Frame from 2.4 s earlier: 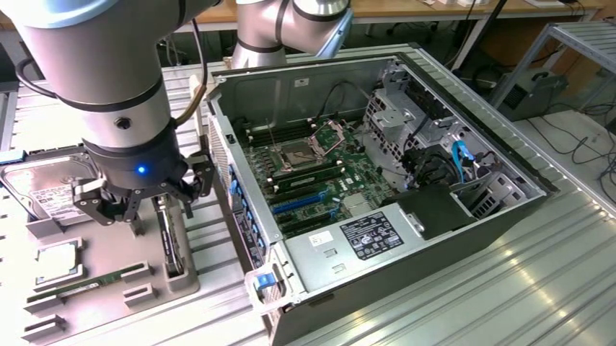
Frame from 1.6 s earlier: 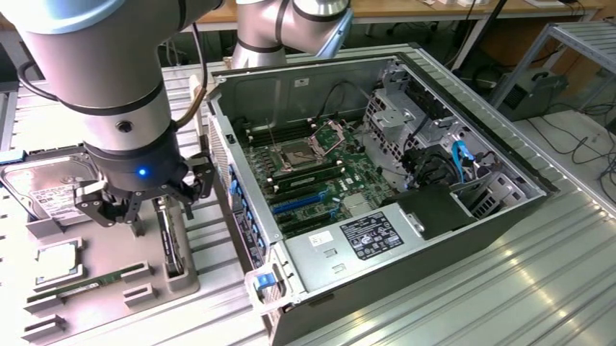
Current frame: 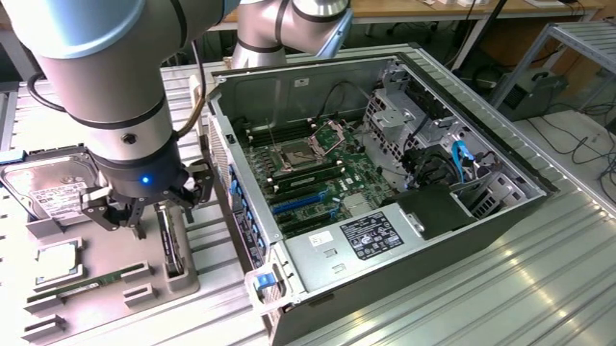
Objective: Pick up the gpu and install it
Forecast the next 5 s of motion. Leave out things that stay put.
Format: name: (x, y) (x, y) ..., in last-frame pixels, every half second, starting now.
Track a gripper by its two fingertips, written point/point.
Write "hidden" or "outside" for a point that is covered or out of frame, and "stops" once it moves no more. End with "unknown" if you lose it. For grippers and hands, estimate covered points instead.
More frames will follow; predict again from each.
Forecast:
gripper: (188, 219)/(145, 233) (188, 221)/(146, 234) (188, 224)/(146, 237) (188, 225)/(147, 238) (187, 223)/(147, 236) (187, 225)/(147, 238) (185, 227)/(150, 238) (182, 228)/(153, 238) (182, 229)/(153, 238) (182, 230)/(154, 239) (175, 233)/(162, 237)

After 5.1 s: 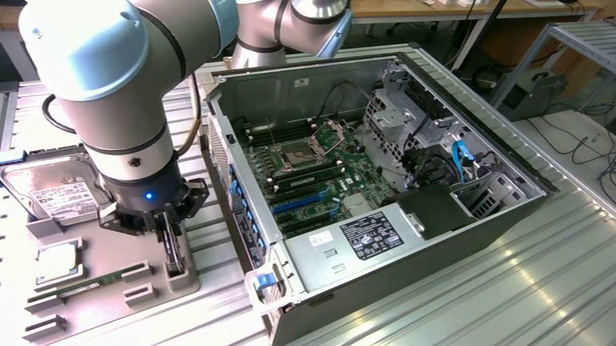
graphics card: (167, 225) (167, 224) (166, 223) (165, 222) (165, 221) (163, 219) (161, 216) (160, 213) (158, 210) stops
gripper: (175, 233)/(162, 237) (175, 233)/(162, 237) (175, 232)/(162, 237) (173, 229)/(161, 234) (172, 226)/(159, 230) (171, 222)/(157, 227) (170, 219)/(156, 223) (169, 216)/(155, 221) stops

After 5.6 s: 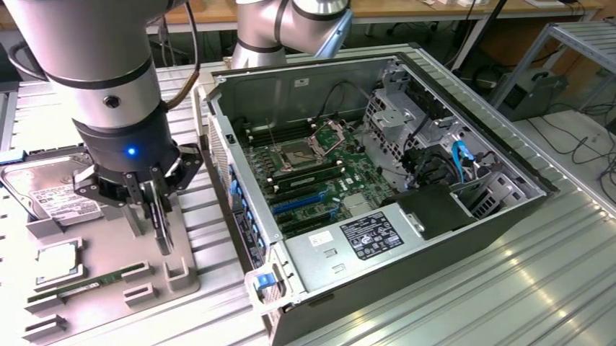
graphics card: (156, 204) (153, 198) (151, 193) (149, 188) (147, 184) (145, 179) (144, 174) (142, 168) (140, 162) (138, 157) (135, 150)
gripper: (166, 208)/(151, 212) (164, 203)/(149, 207) (162, 198)/(147, 202) (161, 193)/(145, 197) (159, 188)/(143, 193) (157, 183)/(141, 188) (155, 179)/(139, 184) (154, 175)/(137, 179) (151, 170)/(134, 174) (148, 162)/(130, 166) (146, 156)/(127, 160)

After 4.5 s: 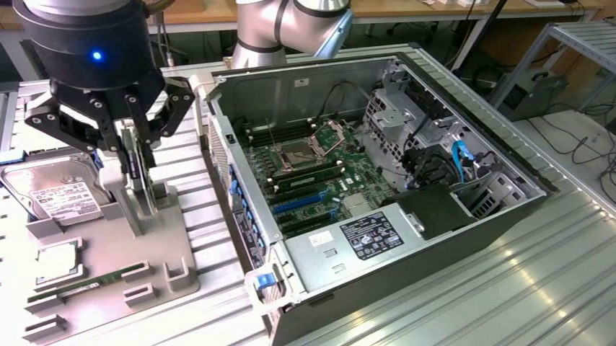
graphics card: (138, 157) (135, 150) (133, 144) (129, 136) (127, 131) (126, 129) (127, 128) (129, 129) (130, 129) (133, 128) (137, 127)
gripper: (148, 162)/(130, 166) (146, 156)/(127, 160) (143, 150)/(124, 153) (140, 143)/(121, 147) (137, 136)/(117, 140) (137, 135)/(117, 139) (139, 136)/(119, 140) (143, 136)/(123, 140) (143, 136)/(123, 140) (144, 135)/(124, 139) (149, 135)/(130, 138)

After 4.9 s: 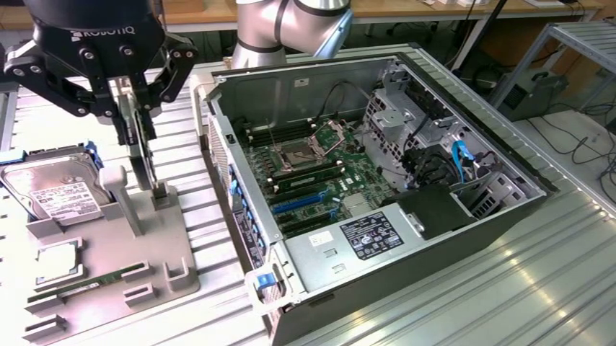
graphics card: (136, 128) (143, 126) (150, 123) (157, 122) (165, 120) (171, 119) (178, 118) (185, 116) (192, 115) (200, 114) (207, 112)
gripper: (148, 135)/(128, 139) (155, 134)/(135, 137) (162, 132)/(143, 136) (168, 131)/(149, 135) (175, 130)/(156, 134) (180, 129)/(162, 133) (186, 128)/(168, 132) (194, 127)/(176, 130) (201, 126)/(183, 129) (206, 125)/(189, 128) (212, 124)/(195, 127)

